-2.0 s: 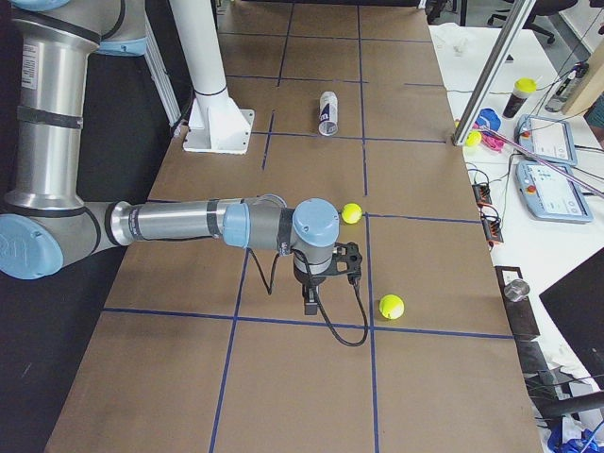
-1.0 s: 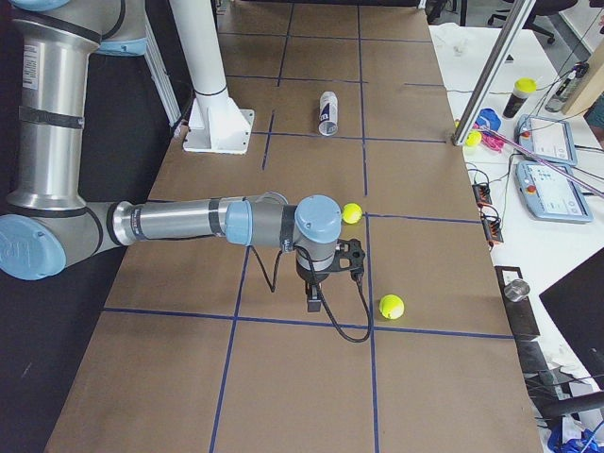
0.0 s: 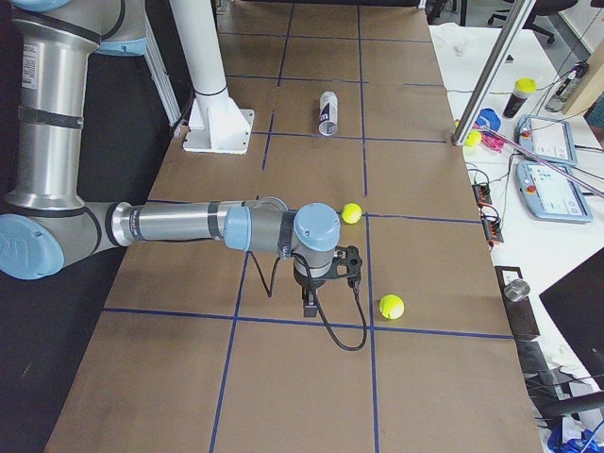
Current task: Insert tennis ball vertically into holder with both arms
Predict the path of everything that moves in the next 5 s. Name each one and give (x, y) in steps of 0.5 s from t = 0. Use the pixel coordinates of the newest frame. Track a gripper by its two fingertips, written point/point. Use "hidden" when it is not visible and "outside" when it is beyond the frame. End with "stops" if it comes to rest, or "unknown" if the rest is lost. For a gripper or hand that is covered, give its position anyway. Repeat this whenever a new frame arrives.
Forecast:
robot's left gripper: outside outside/(327, 4) (342, 28)/(329, 32) (335, 63)/(317, 67) (341, 80)/(321, 84) (348, 99)/(327, 102) (341, 108)/(321, 110) (337, 115)/(317, 117) (340, 118)/(319, 121) (339, 120)/(319, 123) (339, 124)/(319, 127)
robot's right gripper: (308, 276)/(309, 309) (309, 275)/(310, 309) (310, 274)/(312, 308) (309, 272)/(311, 305) (310, 269)/(312, 302) stops

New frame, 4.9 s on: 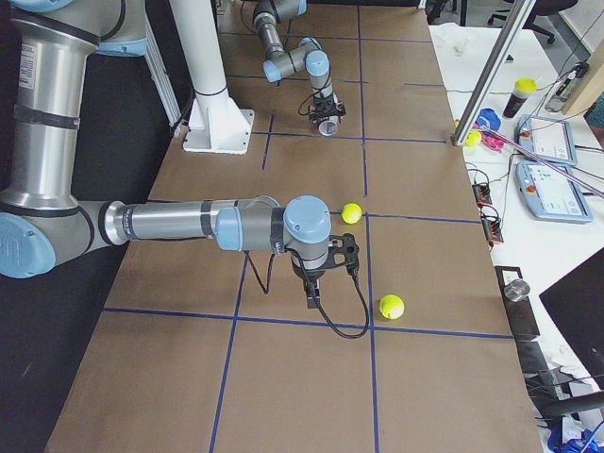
clear tennis ball can: (328, 113) (329, 114) (333, 113) (336, 112) (341, 110) (347, 108) hidden hidden hidden (344, 112) (344, 112)
robot's left gripper: (339, 123)/(319, 126) (339, 125)/(321, 128) (338, 125)/(322, 128) (341, 122)/(325, 125) (359, 106)/(343, 113) (367, 92)/(353, 100) (362, 98)/(349, 105) (359, 99)/(347, 107) stops
robot's right gripper: (309, 267)/(313, 300) (309, 266)/(313, 299) (309, 266)/(313, 299) (310, 265)/(314, 298) (310, 262)/(315, 295) (316, 251)/(322, 283) (345, 217)/(351, 249) (365, 156)/(369, 185) (362, 146)/(365, 172) (354, 177)/(356, 199) (350, 196)/(354, 215)

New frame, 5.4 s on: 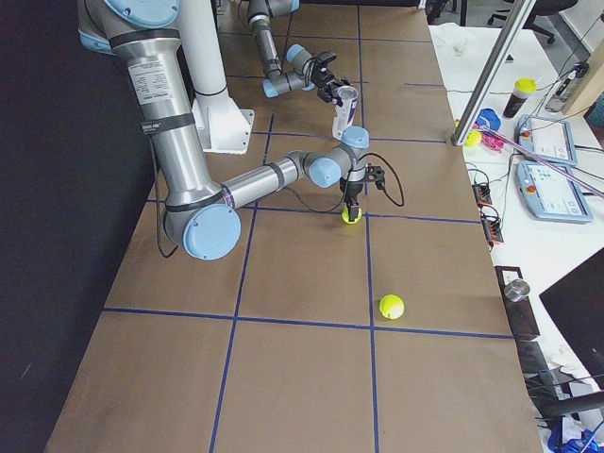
yellow tennis ball: (351, 213) (353, 211) (356, 208) (358, 128) (350, 97) (344, 76) (341, 80) (337, 97) hidden hidden hidden
robot's left gripper: (356, 99)/(344, 106) (356, 99)/(343, 106) (353, 98)/(341, 105) (349, 100)/(336, 106) (347, 101)/(335, 107) stops
robot's right gripper: (347, 202)/(351, 221) (347, 210)/(352, 224) (353, 191)/(357, 203) (353, 128)/(356, 142) (348, 79)/(348, 94) (339, 73)/(339, 87) (337, 78)/(337, 92) (338, 77)/(338, 93) (339, 76)/(338, 95) (351, 96)/(351, 116) (374, 151)/(378, 172)

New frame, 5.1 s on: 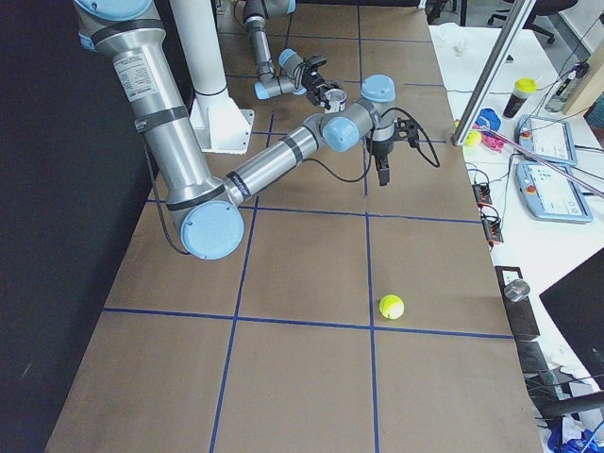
yellow tennis ball: (392, 307) (392, 307) (392, 307) (392, 306) (394, 303) (395, 300) (388, 246) (380, 184) (372, 131) (359, 116) (346, 102)
robot's right gripper: (380, 168)/(385, 189) (394, 236)/(405, 259) (396, 276)/(409, 300) (391, 292)/(406, 315) (385, 294)/(400, 316) (388, 296)/(399, 312) (404, 246)/(415, 261) (381, 151)/(387, 168) (360, 86)/(359, 102) (346, 70)/(344, 86) (338, 77)/(336, 93)

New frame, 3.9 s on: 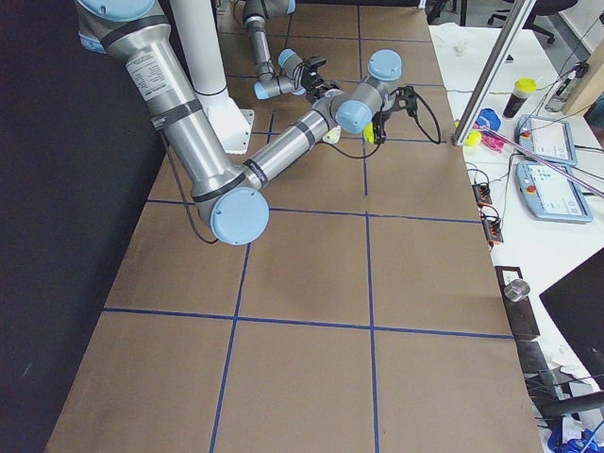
yellow tennis ball: (374, 133) (361, 119) (349, 104) (336, 90) (334, 101) (332, 114) (331, 125) stops
robot's left gripper: (344, 103)/(330, 109) (344, 103)/(330, 110) (344, 103)/(330, 110) (344, 103)/(330, 110) (344, 103)/(330, 109) (345, 99)/(328, 106) (346, 87)/(329, 94) (356, 71)/(340, 78) (374, 56)/(362, 64) (378, 49)/(370, 59) (380, 35)/(376, 45)
robot's right gripper: (362, 93)/(362, 110) (348, 70)/(346, 86) (339, 76)/(337, 91) (337, 78)/(334, 96) (338, 77)/(335, 96) (352, 75)/(348, 98) (375, 96)/(371, 120) (382, 134)/(380, 160) (385, 158)/(385, 185) (379, 190)/(383, 219) (369, 210)/(373, 240)

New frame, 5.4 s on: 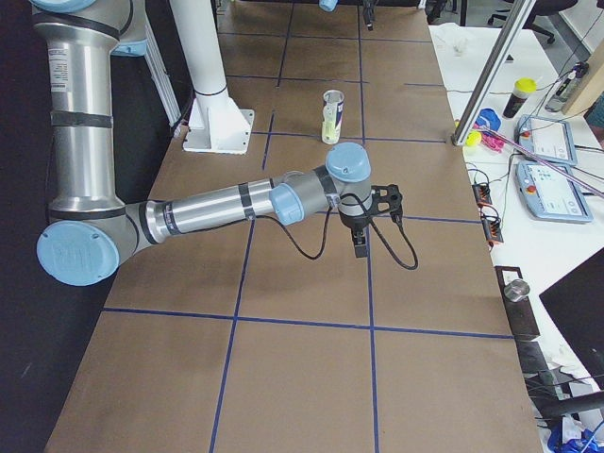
robot's left gripper: (372, 20)/(370, 29) (364, 8)/(364, 15) outside outside outside outside outside outside stops
robot's right gripper: (358, 225)/(361, 255) (341, 243)/(344, 273) (339, 254)/(341, 284) (336, 266)/(340, 296) (328, 273)/(335, 305) (327, 280)/(337, 312) (327, 280)/(338, 312) (328, 279)/(338, 311) (327, 276)/(337, 307) (324, 279)/(332, 311) (316, 284)/(322, 317)

